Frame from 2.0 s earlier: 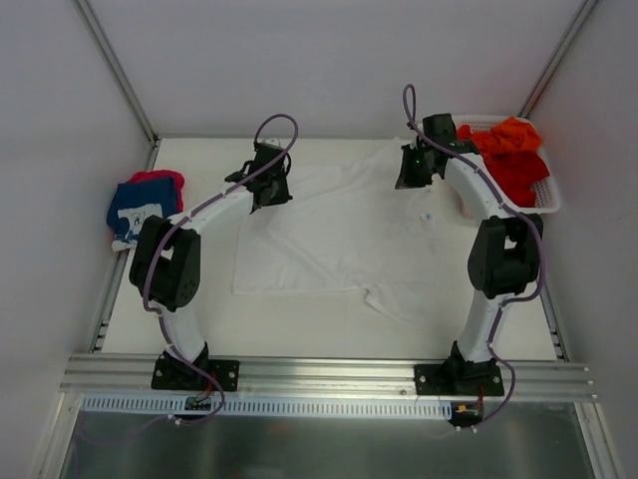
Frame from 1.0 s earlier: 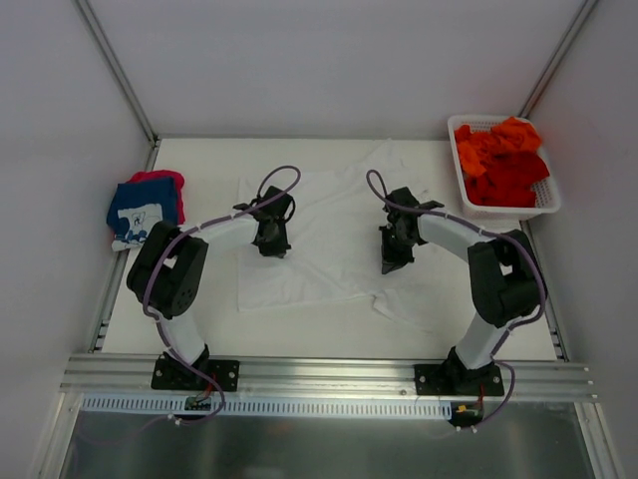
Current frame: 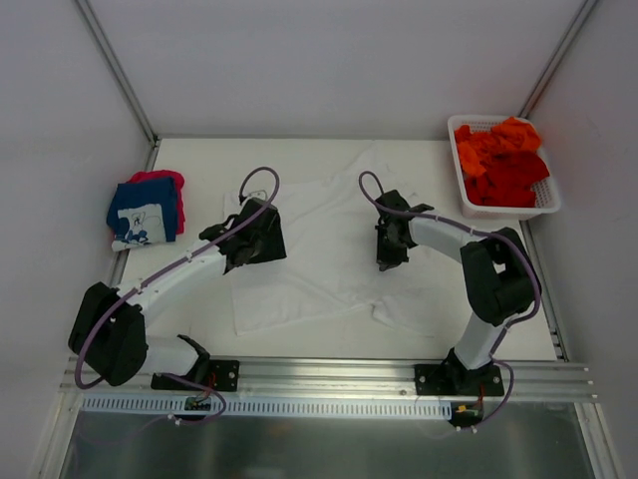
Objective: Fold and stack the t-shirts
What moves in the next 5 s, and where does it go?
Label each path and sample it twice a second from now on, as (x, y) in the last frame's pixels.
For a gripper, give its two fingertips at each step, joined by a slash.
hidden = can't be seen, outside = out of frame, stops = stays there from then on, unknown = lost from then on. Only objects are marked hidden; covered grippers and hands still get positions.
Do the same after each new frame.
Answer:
white t-shirt: (335, 246) (327, 254) (327, 262) (330, 267) stops
robot's left gripper: (266, 255)/(284, 252) (259, 276)/(270, 275) (249, 265)/(273, 262) (231, 201)/(260, 188) (237, 217)/(264, 205) (232, 212)/(259, 200) (226, 203)/(254, 190) (214, 202)/(242, 190) (220, 200)/(246, 188) (238, 194)/(239, 193) (233, 200)/(234, 200)
robot's right gripper: (381, 269)/(381, 269) (367, 283)/(367, 283) (381, 289)/(389, 289) (382, 171)/(405, 175) (376, 175)/(394, 181) (378, 160)/(398, 164) (377, 168)/(397, 172) (375, 174)/(390, 177) (377, 181)/(381, 182) (379, 183)/(379, 183) (382, 186)/(382, 186)

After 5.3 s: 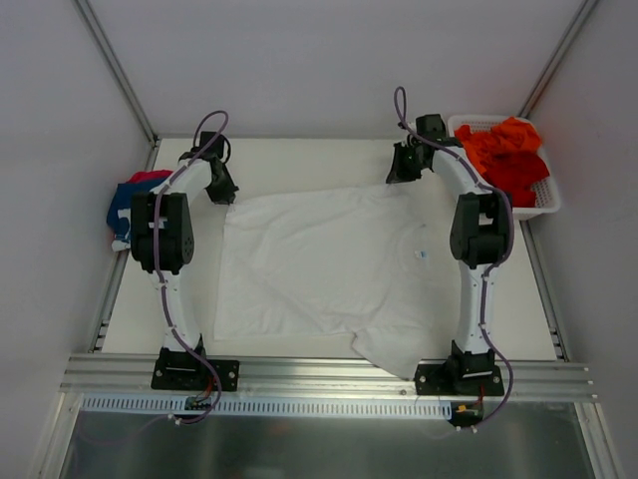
white t-shirt: (331, 271) (330, 280) (330, 288) (329, 291) stops
robot's left gripper: (230, 203)/(231, 202) (226, 211)/(227, 211) (224, 225)/(225, 224) (223, 232)/(224, 232) (205, 239)/(238, 227) (216, 211)/(251, 199) (233, 226)/(266, 218) (238, 231)/(271, 223) stops
robot's right gripper: (389, 182)/(389, 182) (396, 207)/(396, 207) (401, 221)/(401, 221) (403, 245)/(403, 245) (401, 261)/(420, 259) (392, 244)/(425, 242) (373, 248)/(394, 247) (371, 254)/(387, 253) (370, 262)/(385, 261) (372, 268)/(372, 268) (374, 273)/(374, 273)

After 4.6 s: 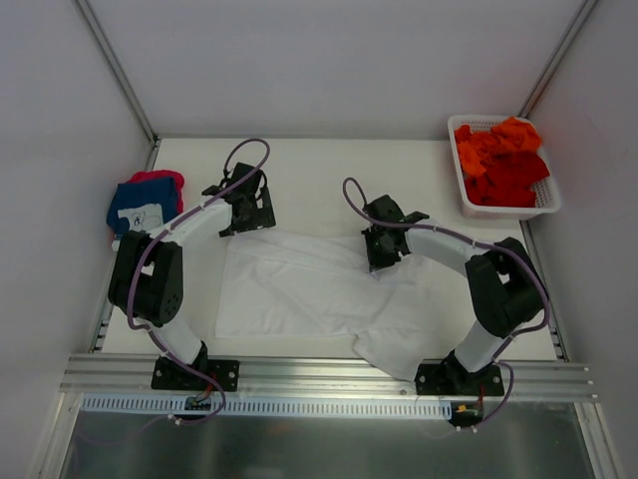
robot's left gripper: (234, 232)/(268, 226) (235, 232)/(268, 226) (238, 232)/(271, 225) (256, 228)/(289, 224) (281, 242)/(282, 242) (280, 250)/(281, 250) stops
robot's right gripper: (372, 268)/(372, 268) (375, 280)/(375, 280) (367, 295)/(402, 286) (367, 279)/(399, 272) (384, 281)/(384, 281) (389, 293)/(389, 293) (381, 313)/(381, 313) (395, 324)/(395, 324) (381, 305)/(381, 305) (375, 303)/(375, 303) (377, 321)/(377, 321)

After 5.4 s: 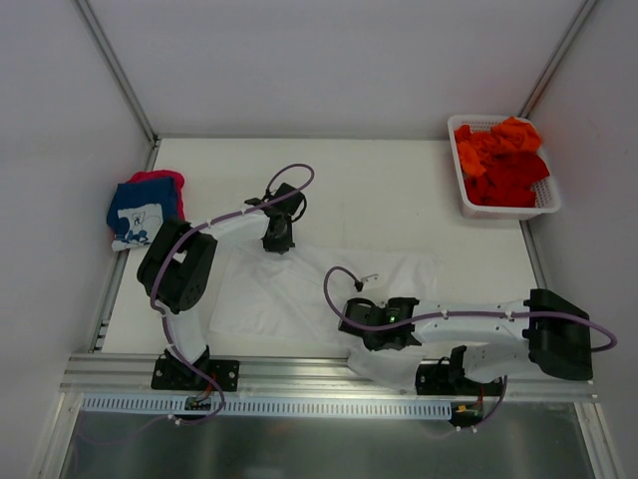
white t-shirt: (330, 303) (328, 301) (327, 299) (324, 292) (322, 281) (323, 269) (325, 260) stops
robot's left gripper: (282, 251)/(283, 251) (280, 236)/(281, 236) (274, 241)/(276, 241) (274, 242)/(275, 242) (274, 248)/(275, 248) (275, 240)/(276, 240) (284, 226)/(285, 226) (231, 203)/(267, 195) (219, 243)/(254, 234) stops
robot's right gripper: (377, 338)/(377, 338) (386, 298)/(387, 298) (387, 278)/(387, 278) (367, 257)/(367, 257) (360, 234)/(360, 234) (363, 231)/(363, 231) (373, 224)/(373, 224) (361, 222)/(371, 222) (294, 212)/(305, 211) (257, 221)/(267, 220) (267, 215)/(278, 213)

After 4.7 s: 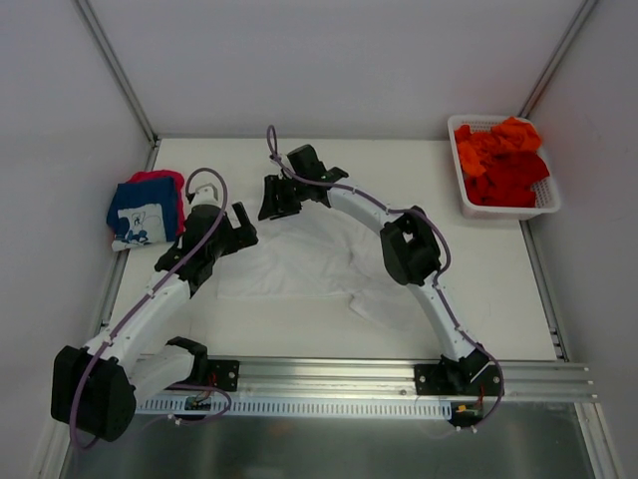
white t-shirt: (326, 258) (326, 258) (326, 258) (328, 263) (330, 268) (330, 269) stops
robot's left gripper: (221, 239)/(254, 229) (220, 239)/(253, 230) (222, 240)/(255, 231) (227, 245)/(259, 235) (230, 247)/(261, 237) (232, 249)/(263, 240) (242, 229)/(271, 219) (235, 227)/(264, 219) (230, 235)/(259, 227) (244, 236)/(245, 236) (241, 242)/(242, 242)
robot's right gripper: (260, 219)/(271, 218) (272, 220)/(284, 218) (273, 221)/(285, 219) (271, 230)/(283, 227) (278, 238)/(282, 236) (283, 239)/(283, 239) (290, 251)/(290, 251) (285, 247)/(285, 247) (284, 247)/(284, 247) (275, 250)/(292, 242) (279, 250)/(301, 239)

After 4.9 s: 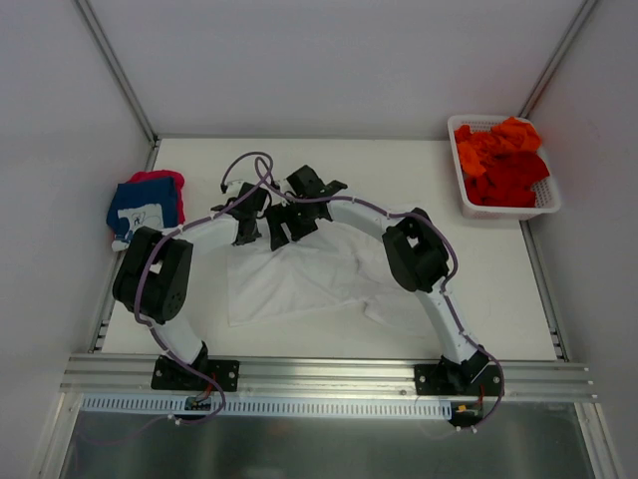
robot's left gripper: (242, 238)/(244, 237) (237, 250)/(239, 250) (235, 262)/(243, 260) (239, 278)/(245, 277) (245, 241)/(249, 240) (249, 247)/(253, 246) (251, 265)/(254, 265) (254, 281)/(257, 281) (262, 268)/(266, 267) (248, 267)/(251, 267) (244, 276)/(247, 275)
robot's right gripper: (274, 249)/(294, 239) (288, 244)/(312, 232) (297, 232)/(323, 217) (305, 244)/(331, 229) (309, 250)/(335, 235) (328, 258)/(354, 243) (330, 256)/(356, 242) (328, 259)/(355, 246) (327, 246)/(354, 237) (356, 228)/(356, 228) (365, 241)/(365, 241)

